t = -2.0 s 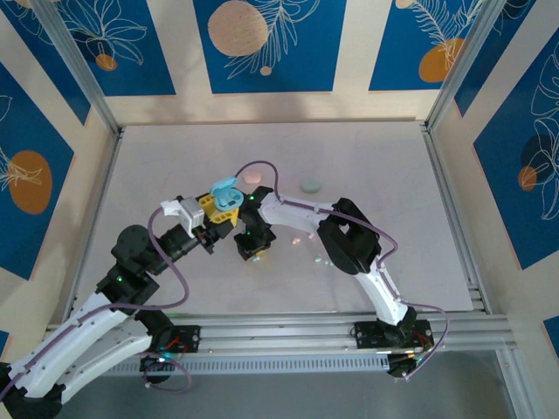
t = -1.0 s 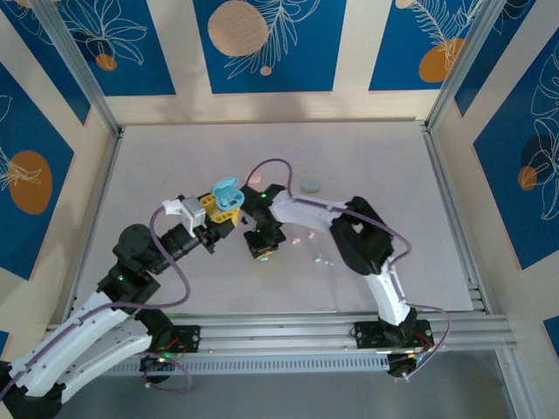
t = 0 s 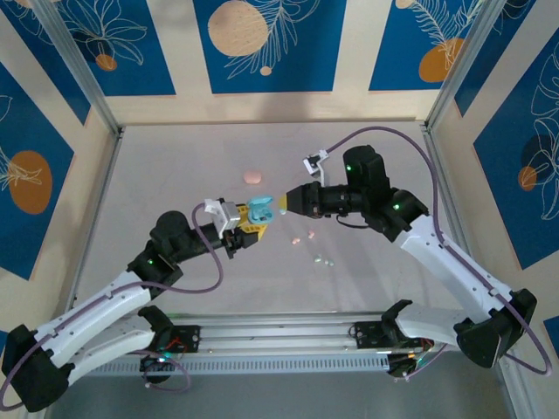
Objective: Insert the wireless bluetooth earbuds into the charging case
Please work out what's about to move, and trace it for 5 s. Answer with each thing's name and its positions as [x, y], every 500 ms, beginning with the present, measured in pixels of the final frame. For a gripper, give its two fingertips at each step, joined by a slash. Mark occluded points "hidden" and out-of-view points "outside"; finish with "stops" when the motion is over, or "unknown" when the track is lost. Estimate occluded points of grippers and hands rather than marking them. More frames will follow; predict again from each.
blue charging case: [260, 210] [260, 209] [259, 209] [259, 209] [260, 210] [261, 211] [263, 214] [265, 211] [268, 209] [285, 202] [322, 208]
blue earbud: [283, 210] [269, 211] [266, 210] [266, 213] [266, 214] [267, 215] hidden hidden hidden hidden hidden
robot's left gripper: [260, 212]/[265, 222] [261, 213]/[266, 223] [261, 212]/[266, 222] [261, 213]/[266, 223] [261, 212]/[265, 222] [262, 214]/[266, 225] [262, 212]/[266, 222] [266, 208]/[270, 219] [267, 209]/[270, 220] [261, 201]/[272, 225] [249, 194]/[268, 213]
robot's right gripper: [279, 204]/[282, 204] [268, 207]/[270, 207] [265, 206]/[268, 206] [264, 206]/[271, 206] [275, 199]/[285, 198] [264, 188]/[278, 191] [266, 207]/[279, 208] [264, 212]/[269, 217] [265, 210]/[267, 213] [283, 202]/[285, 205] [328, 207]/[331, 213]

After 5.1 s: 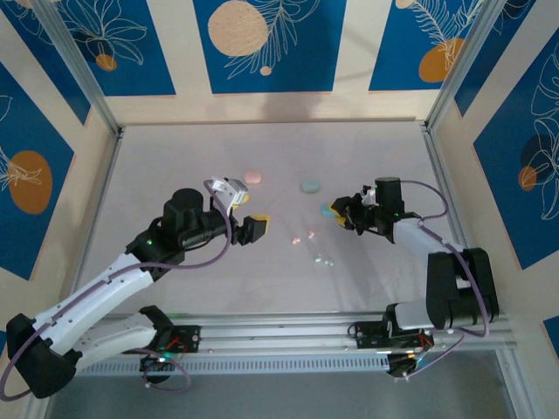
blue charging case: [329, 209] [331, 206] [336, 205] [342, 207] [342, 207] [342, 207] [342, 207] [342, 207] [342, 207] [342, 207] hidden
mint green charging case: [310, 186] [310, 186] [310, 186] [310, 186] [310, 186] [310, 186] [309, 188] [307, 191] [307, 190] [307, 194] [283, 205]
robot's left gripper: [249, 198]/[268, 216] [244, 200]/[265, 218] [245, 201]/[265, 219] [244, 201]/[265, 219] [243, 200]/[264, 218] [244, 200]/[266, 218] [245, 199]/[269, 218] [245, 199]/[269, 219] [245, 199]/[269, 219] [241, 197]/[265, 211] [246, 186]/[262, 190]
robot's right gripper: [329, 208]/[332, 214] [329, 202]/[332, 207] [332, 202]/[339, 209] [339, 204]/[352, 213] [315, 178]/[330, 179] [301, 169]/[314, 170] [300, 186]/[312, 187] [299, 193]/[316, 191] [302, 193]/[315, 191] [301, 198]/[312, 196] [274, 219]/[281, 208]

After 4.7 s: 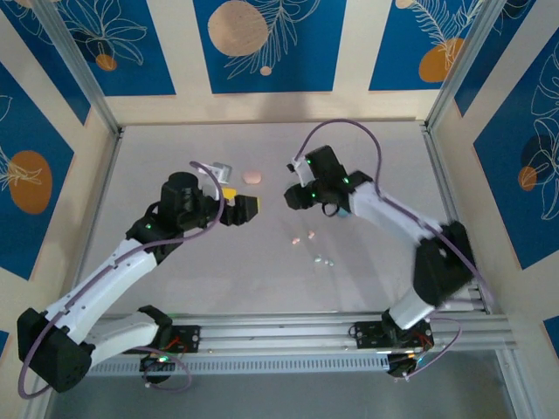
mint green charging case: [294, 192] [276, 213] [277, 211] [278, 209] [276, 200] [277, 195] [278, 195] [278, 197] [279, 197] [279, 203] [275, 212]
robot's left gripper: [237, 192]/[258, 199] [255, 190]/[267, 194] [267, 200]/[277, 204] [275, 205]/[278, 207] [271, 197]/[274, 196] [272, 192]/[274, 190] [273, 192]/[274, 190] [274, 193]/[275, 191] [274, 194]/[276, 192] [261, 190]/[268, 199] [263, 208]/[267, 229]
robot's right gripper: [289, 198]/[299, 193] [272, 222]/[279, 210] [271, 219]/[278, 206] [272, 218]/[279, 206] [284, 224]/[296, 203] [275, 210]/[286, 191] [276, 206]/[285, 191] [276, 204]/[284, 190] [276, 205]/[284, 191] [282, 202]/[285, 191] [280, 221]/[279, 209]

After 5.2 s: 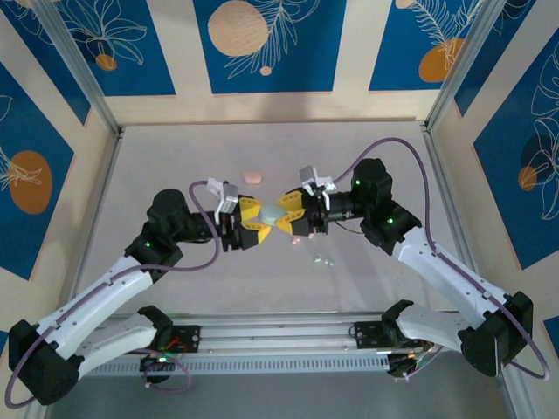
mint green charging case: [273, 215] [271, 214] [271, 213] [270, 212] [271, 215] [268, 212] [266, 211] [263, 210] stops
robot's left gripper: [267, 210]/[270, 227] [269, 210]/[271, 224] [270, 212]/[271, 224] [270, 213]/[271, 224] [269, 218]/[270, 228] [267, 214]/[269, 224] [265, 212]/[267, 222] [261, 208]/[264, 218] stops
robot's right gripper: [277, 222]/[275, 210] [275, 221]/[274, 210] [275, 221]/[273, 210] [275, 221]/[274, 208] [274, 210]/[275, 197] [271, 201]/[276, 191] [275, 206]/[282, 193] [294, 209]/[302, 197] [268, 202]/[275, 206] [262, 201]/[265, 207] [264, 204]/[265, 206]

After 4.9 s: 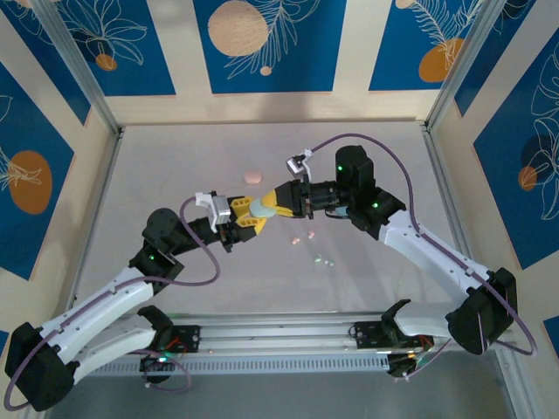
robot's right gripper: [264, 204]/[265, 206] [263, 202]/[264, 205] [263, 201]/[264, 204] [262, 200]/[263, 203] [261, 201]/[262, 204] [260, 200]/[261, 203] [261, 200]/[262, 204] [266, 197]/[273, 200] [272, 210]/[280, 200] [271, 205]/[280, 197] [270, 193]/[281, 188]

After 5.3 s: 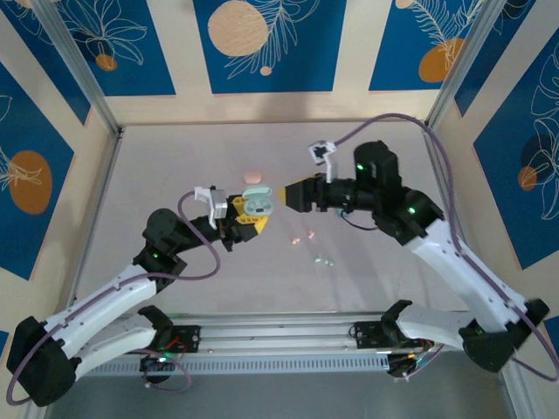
robot's right gripper: [279, 192]/[290, 186] [328, 226]/[336, 230] [317, 245]/[330, 250] [307, 240]/[319, 243] [306, 247]/[317, 250] [307, 257]/[319, 259] [307, 260]/[320, 261] [312, 261]/[321, 261] stops

